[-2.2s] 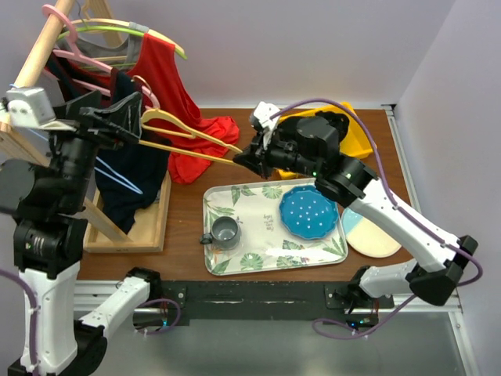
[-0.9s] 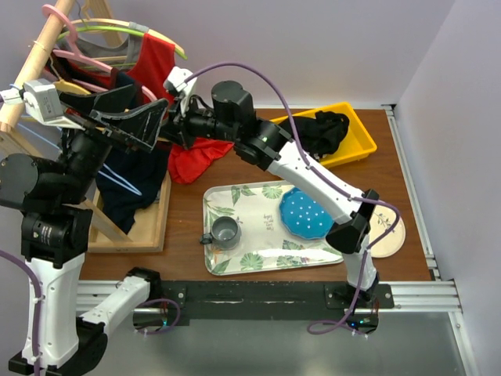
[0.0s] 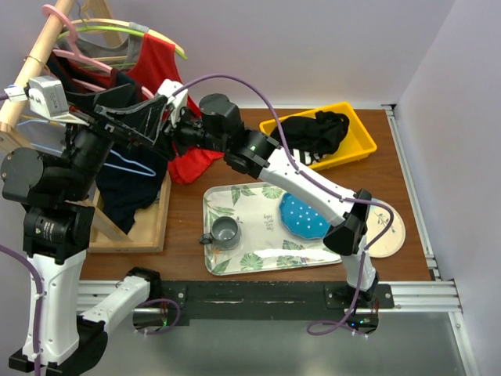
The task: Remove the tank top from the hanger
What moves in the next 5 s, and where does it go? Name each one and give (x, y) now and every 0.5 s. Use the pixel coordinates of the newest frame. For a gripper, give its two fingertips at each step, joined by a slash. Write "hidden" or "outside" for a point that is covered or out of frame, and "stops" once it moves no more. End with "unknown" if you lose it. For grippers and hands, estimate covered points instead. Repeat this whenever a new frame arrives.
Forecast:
pink hanger: (92, 72) (92, 72) (92, 72) (92, 73) (90, 73) (89, 68) (89, 69) (91, 71) (104, 70) (149, 69) (160, 88)
navy tank top: (124, 149) (124, 149) (124, 149) (124, 149) (123, 148) (122, 145) (122, 145) (125, 147) (132, 147) (156, 143) (165, 155)
robot's left gripper: (133, 84)/(165, 94) (113, 92)/(148, 97) (110, 97)/(145, 102) (108, 98)/(143, 103) (108, 99)/(143, 103) (113, 98)/(148, 104) (126, 94)/(160, 99) (123, 93)/(158, 98) (119, 87)/(156, 90) (116, 85)/(151, 83) (121, 67)/(156, 68)
robot's right gripper: (146, 145)/(154, 131) (153, 117)/(170, 98) (141, 115)/(159, 101) (135, 109)/(149, 98) (138, 99)/(138, 98) (134, 94)/(135, 94) (138, 94)/(139, 94) (143, 94)/(144, 93) (158, 93)/(158, 92) (210, 92)/(211, 91) (225, 108)/(226, 107)

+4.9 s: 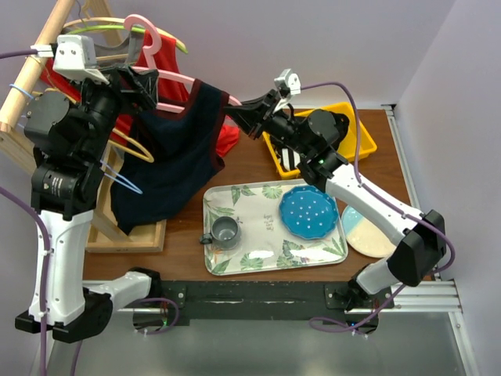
pink hanger: (160, 87) (157, 97) (155, 99) (154, 101) (154, 102) (154, 102) (154, 101) (160, 97) (166, 98) (171, 102) (175, 106)
navy tank top: (164, 154) (166, 159) (166, 160) (167, 160) (167, 161) (168, 160) (173, 161) (173, 167) (171, 175) (168, 183) (164, 191)
robot's left gripper: (121, 68)/(156, 70) (132, 64)/(160, 66) (147, 71)/(149, 71) (143, 72)/(145, 72) (143, 73)/(145, 73) (145, 74)/(147, 74) (141, 73)/(143, 73) (132, 63)/(134, 63) (154, 68)/(156, 68) (165, 76)/(166, 76) (165, 73)/(166, 73)
robot's right gripper: (225, 107)/(225, 106) (227, 116)/(228, 115) (227, 120)/(228, 117) (243, 114)/(256, 106) (213, 128)/(229, 123) (216, 117)/(216, 117) (247, 115)/(247, 115) (255, 128)/(255, 128) (232, 126)/(233, 126) (196, 146)/(204, 126) (160, 171)/(169, 154)

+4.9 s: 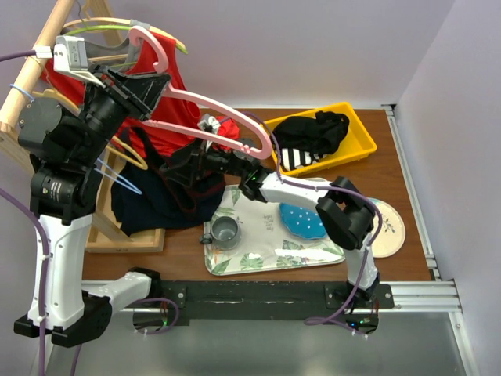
navy tank top: (164, 190) (163, 195) (162, 196) (163, 194) (173, 165) (228, 108) (304, 95) (315, 95) (310, 132) (307, 139) (306, 141)
robot's left gripper: (165, 73)/(166, 73) (164, 72)/(166, 72) (159, 71)/(160, 71) (151, 71)/(153, 71) (148, 73)/(150, 73) (146, 74)/(148, 74) (147, 73)/(148, 73) (152, 70)/(154, 70) (154, 71)/(156, 71) stops
robot's right gripper: (163, 172)/(172, 155) (164, 172)/(181, 161) (168, 202)/(183, 192) (177, 189)/(177, 189) (215, 106)/(215, 106) (254, 27)/(254, 27) outside outside (322, 82)/(322, 82) (305, 144)/(309, 145) (314, 129)/(337, 134)

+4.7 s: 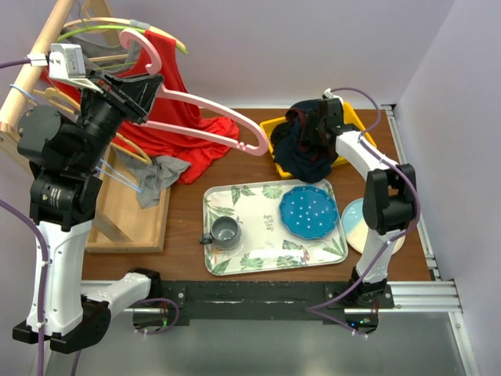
pink hanger: (172, 107) (171, 109) (170, 110) (169, 110) (169, 110) (171, 110) (172, 111) (176, 114) (172, 114) (168, 114) (165, 116)
navy tank top: (306, 141) (306, 141) (306, 141) (306, 137) (308, 129) (310, 128) (310, 129) (308, 133) stops
robot's left gripper: (157, 74)/(159, 74) (155, 77)/(156, 77) (152, 78)/(154, 78) (152, 78)/(153, 78) (152, 77)/(154, 77) (154, 77)/(156, 78) (157, 78)/(158, 78) (166, 82)/(167, 83) (163, 83)/(165, 84) (155, 84)/(157, 84) (154, 88)/(156, 88)
robot's right gripper: (305, 136)/(321, 140) (317, 137)/(342, 142) (311, 160)/(329, 161) (324, 146)/(325, 146) (332, 132)/(332, 132) (326, 141)/(343, 141) (313, 88)/(330, 90) (296, 129)/(307, 130) (304, 118)/(317, 121) (271, 117)/(285, 110) (249, 137)/(256, 121)

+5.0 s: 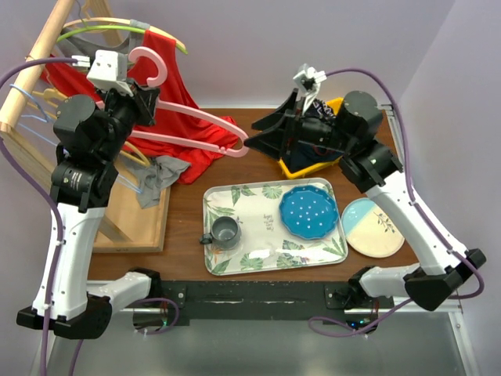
pink hanger: (164, 116) (164, 114) (153, 103) (128, 81) (98, 87) (92, 90) (88, 89) (85, 92) (85, 96) (85, 99) (84, 100)
robot's left gripper: (154, 87)/(156, 87) (153, 86)/(155, 86) (130, 82)/(167, 86) (136, 84)/(166, 95) (157, 85)/(183, 95) (160, 86)/(186, 95) (158, 83)/(186, 90) (150, 81)/(181, 85) (133, 69)/(167, 62) (150, 47)/(182, 39) (141, 39)/(169, 31)
robot's right gripper: (245, 140)/(252, 125) (237, 139)/(237, 139) (231, 132)/(231, 131) (198, 107)/(198, 106) (169, 111)/(169, 110) (161, 113)/(161, 112) (157, 111)/(157, 111) (151, 125)/(164, 110) (205, 150)/(228, 128) (223, 153)/(246, 129) (223, 154)/(246, 130)

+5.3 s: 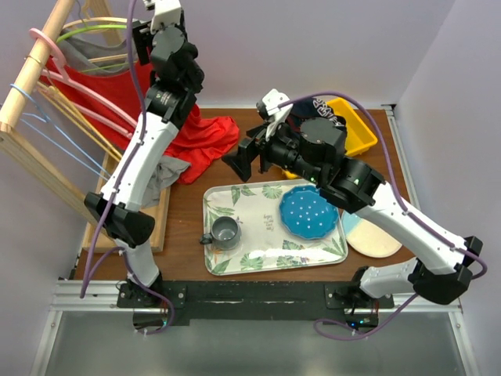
pink hanger: (83, 100) (88, 96) (86, 97) (85, 96) (84, 97) (83, 97) (87, 96) (90, 95) (78, 97) (92, 86) (84, 93)
robot's left gripper: (135, 35)/(160, 27) (91, 37)/(109, 29) (75, 28)/(92, 19) (86, 27)/(105, 19) (108, 23)/(125, 11) (125, 39)/(133, 24) (125, 30)/(129, 18) (126, 28)/(131, 14) (131, 38)/(135, 23) (142, 47)/(147, 32) (137, 40)/(142, 25)
robot's right gripper: (222, 156)/(246, 133) (217, 155)/(240, 132) (215, 155)/(238, 132) (211, 156)/(234, 133) (210, 159)/(233, 137) (225, 167)/(247, 144) (227, 169)/(248, 145) (225, 165)/(246, 140) (224, 166)/(245, 142) (227, 168)/(248, 143) (229, 170)/(249, 144)

